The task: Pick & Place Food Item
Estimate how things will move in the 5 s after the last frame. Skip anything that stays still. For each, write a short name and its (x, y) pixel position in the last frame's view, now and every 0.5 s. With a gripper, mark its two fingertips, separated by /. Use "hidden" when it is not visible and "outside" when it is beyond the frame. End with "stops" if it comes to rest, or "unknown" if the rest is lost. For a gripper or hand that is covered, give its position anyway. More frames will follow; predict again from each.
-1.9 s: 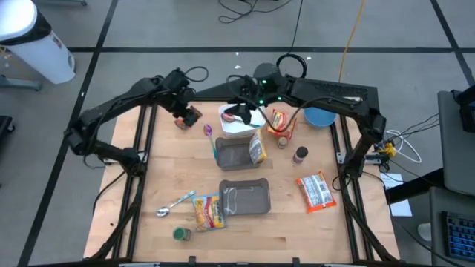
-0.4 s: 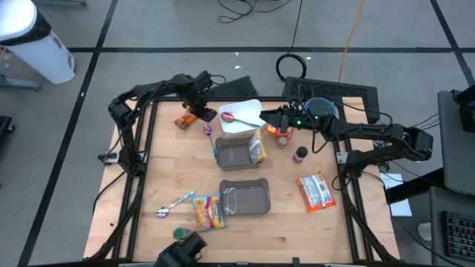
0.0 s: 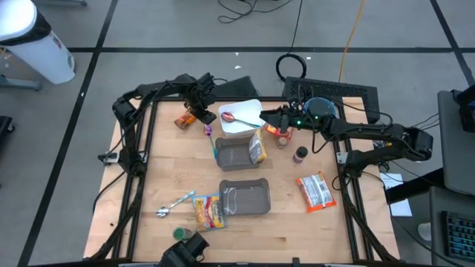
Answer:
iridescent purple spoon: (211, 141) (211, 141) (210, 142) (204, 145) (196, 137) (200, 121) (209, 109) (221, 117) (225, 112) stops
robot's left gripper: (203, 123)/(207, 126) (203, 125)/(207, 129) (204, 128)/(207, 130) (205, 129)/(205, 129) (196, 121)/(196, 121) (185, 97)/(185, 97) (197, 89)/(197, 89) (209, 96)/(210, 96) (212, 91)/(212, 91) stops
robot's right gripper: (260, 115)/(261, 112) (260, 115)/(261, 112) (260, 115)/(261, 112) (260, 115)/(261, 113) (260, 115)/(261, 113) (260, 112)/(261, 109) (233, 110)/(234, 106) (224, 113)/(225, 109) (223, 118)/(224, 114) stops

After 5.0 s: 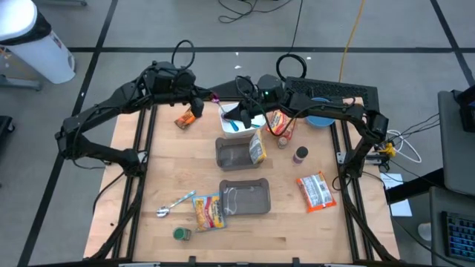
iridescent purple spoon: (225, 113) (225, 111) (225, 112) (229, 105) (235, 95) (235, 101) (235, 110) (238, 115) (239, 119) stops
robot's left gripper: (211, 91)/(211, 92) (210, 88)/(211, 89) (206, 74)/(212, 80) (193, 82)/(200, 88) (202, 95)/(207, 100) (203, 98)/(207, 104) (201, 104)/(205, 109) stops
robot's right gripper: (224, 117)/(224, 117) (224, 116)/(224, 116) (224, 116)/(224, 116) (230, 109)/(230, 109) (241, 92)/(241, 92) (239, 105)/(239, 105) (237, 114)/(237, 114) (241, 118)/(241, 118) (247, 120)/(247, 120) (243, 119)/(243, 119) (242, 122)/(242, 122)

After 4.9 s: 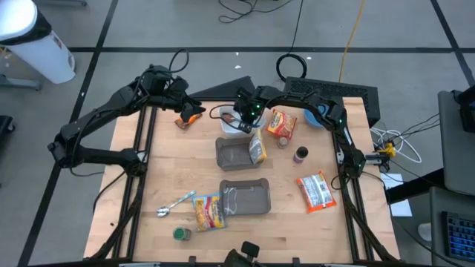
robot's left gripper: (201, 104)/(205, 110) (202, 104)/(205, 110) (201, 104)/(205, 110) (191, 106)/(195, 111) (174, 116)/(180, 121) (178, 130)/(183, 136) (189, 151)/(195, 157) (188, 179)/(195, 185) (175, 192)/(182, 199) (161, 217)/(164, 229) (171, 225)/(172, 239)
robot's right gripper: (243, 123)/(243, 123) (242, 123)/(242, 122) (241, 123)/(242, 120) (239, 107)/(243, 102) (229, 110)/(232, 105) (241, 126)/(242, 122) (259, 138)/(258, 135) (262, 144)/(261, 140) (260, 144)/(259, 140) (252, 158)/(252, 154) (238, 171)/(238, 167)

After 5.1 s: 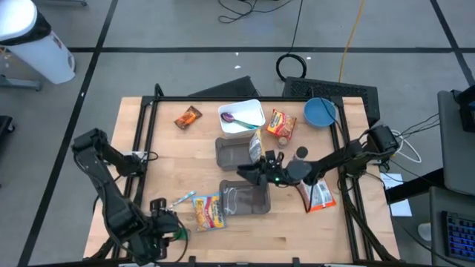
green-lidded spice jar: (182, 234) (182, 234) (182, 234) (182, 234) (182, 234) (182, 234) (182, 234) (182, 234) (187, 232) (192, 232) (195, 230)
robot's left gripper: (173, 224)/(173, 238) (175, 221)/(175, 235) (175, 223)/(174, 236) (175, 218)/(173, 242) (172, 223)/(171, 241) (163, 228)/(167, 243) (161, 232)/(164, 244) (170, 232)/(172, 243) (179, 228)/(180, 239) (186, 228)/(186, 240) (192, 225)/(192, 238)

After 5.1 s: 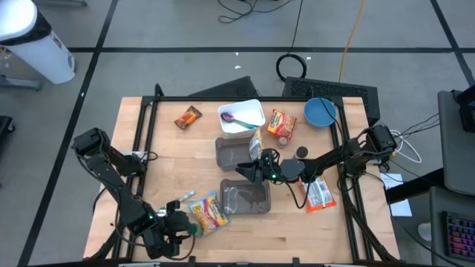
robot's left gripper: (190, 225)/(190, 237) (173, 228)/(174, 239) (162, 234)/(163, 246) (162, 230)/(165, 248) (177, 227)/(181, 239) (181, 234)/(184, 244) (179, 236)/(182, 244) (179, 232)/(185, 247) (179, 230)/(187, 247) (179, 230)/(186, 247) (182, 226)/(188, 245)

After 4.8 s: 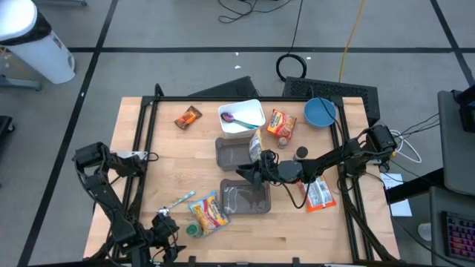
green-lidded spice jar: (194, 230) (195, 229) (196, 228) (196, 228) (196, 228) (195, 227) (194, 225) (189, 225) (186, 218) (194, 200) (207, 183)
robot's left gripper: (179, 229)/(186, 248) (189, 218)/(196, 237) (195, 217)/(200, 238) (196, 219)/(201, 239) (196, 218)/(202, 238) (197, 221)/(201, 235) (198, 222)/(201, 233) (193, 224)/(196, 234) (188, 215)/(190, 225) (202, 200)/(204, 210) (215, 175)/(218, 181)
robot's right gripper: (236, 171)/(238, 167) (236, 171)/(238, 167) (236, 171)/(238, 167) (236, 171)/(239, 168) (236, 171)/(239, 167) (236, 171)/(239, 167) (236, 171)/(239, 167) (237, 171)/(239, 168) (237, 165)/(237, 161) (219, 166)/(217, 156) (224, 172)/(218, 161)

